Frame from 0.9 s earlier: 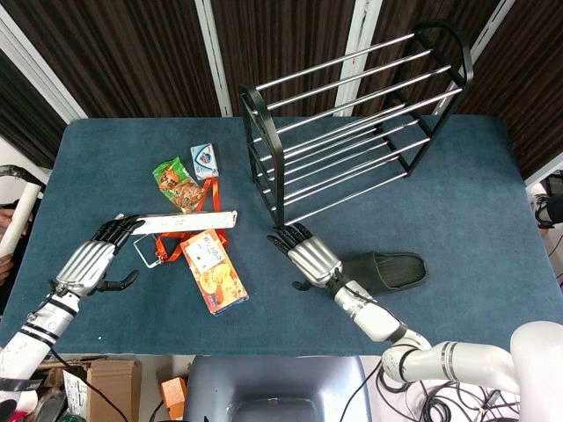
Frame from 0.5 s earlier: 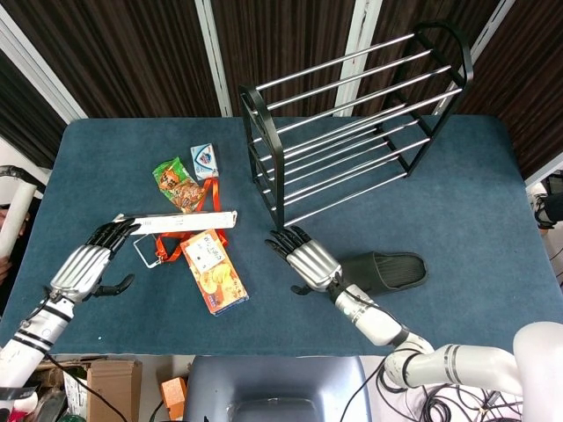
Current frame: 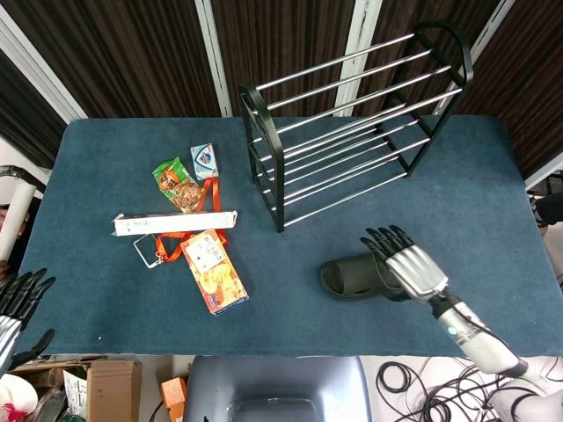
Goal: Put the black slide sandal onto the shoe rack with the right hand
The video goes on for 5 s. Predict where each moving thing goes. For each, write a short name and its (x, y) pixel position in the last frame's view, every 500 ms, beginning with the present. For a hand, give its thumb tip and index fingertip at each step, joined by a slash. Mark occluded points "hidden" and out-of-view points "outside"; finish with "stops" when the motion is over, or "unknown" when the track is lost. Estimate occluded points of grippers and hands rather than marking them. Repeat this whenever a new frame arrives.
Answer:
black slide sandal: (374, 276) (374, 276) (374, 277) (376, 272) (394, 237) (398, 203) (372, 179) (341, 167) (325, 168) (316, 169) (307, 180)
black shoe rack with metal bars: (350, 126) (350, 126) (350, 126) (350, 126) (350, 126) (350, 126) (350, 126) (350, 126) (346, 124) (337, 122) (337, 121)
left robot hand: (53, 331)/(55, 279) (50, 369)/(49, 317) (51, 369)/(49, 318) (51, 367)/(50, 316) (50, 367)/(48, 316) (44, 370)/(43, 317) (37, 373)/(32, 321) (34, 374)/(27, 322) (30, 374)/(24, 321) stops
right robot hand: (387, 297)/(361, 238) (427, 294)/(412, 240) (416, 292)/(404, 246) (408, 287)/(398, 249) (416, 264)/(418, 228) (414, 236)/(425, 204) (386, 217)/(396, 190) (353, 207)/(367, 178) (335, 205)/(350, 179) (324, 204)/(348, 172) (318, 207)/(344, 173)
human hand: (4, 261)/(8, 267) (9, 259)/(15, 263) (9, 259)/(15, 264) (8, 260)/(14, 265) (10, 262)/(16, 267) (13, 264)/(17, 270) (14, 267)/(18, 272) (12, 269)/(15, 274) (9, 270)/(13, 280) (5, 270)/(10, 280) outside

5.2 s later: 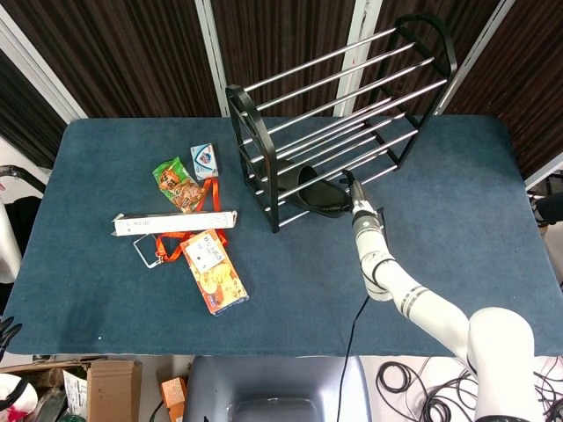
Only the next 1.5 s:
black slide sandal: (304, 186) (297, 188) (283, 188) (283, 189)
right robot hand: (315, 209)/(341, 173) (308, 219)/(326, 178) (291, 225)/(305, 183) (300, 231)/(315, 186)

